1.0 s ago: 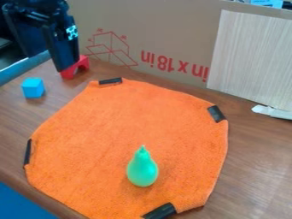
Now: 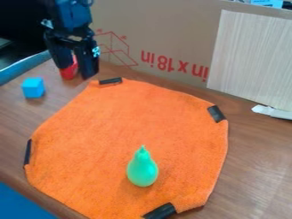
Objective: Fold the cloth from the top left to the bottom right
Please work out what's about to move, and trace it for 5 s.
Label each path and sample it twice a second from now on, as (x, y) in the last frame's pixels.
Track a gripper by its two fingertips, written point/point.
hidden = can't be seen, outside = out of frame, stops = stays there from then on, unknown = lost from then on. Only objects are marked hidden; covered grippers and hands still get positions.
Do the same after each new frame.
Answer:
black robot gripper: (65, 67)/(91, 76) (66, 62)/(88, 68) (71, 60)/(91, 66) (75, 64)/(93, 71) (85, 66)/(102, 75) (94, 67)/(111, 76) (100, 75)/(116, 84) (100, 77)/(117, 87) (103, 80)/(116, 86) (107, 82)/(114, 85) (112, 86)/(117, 87)

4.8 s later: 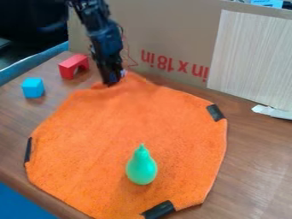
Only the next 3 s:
orange cloth: (126, 144) (127, 147) (128, 150) (128, 152) (127, 156) (126, 162) (125, 165)
black robot gripper: (109, 84)/(114, 84) (117, 91)/(122, 91) (125, 97)/(130, 99) (126, 104)/(131, 105) (124, 115)/(128, 118) (123, 137)/(127, 140) (125, 151)/(129, 155)

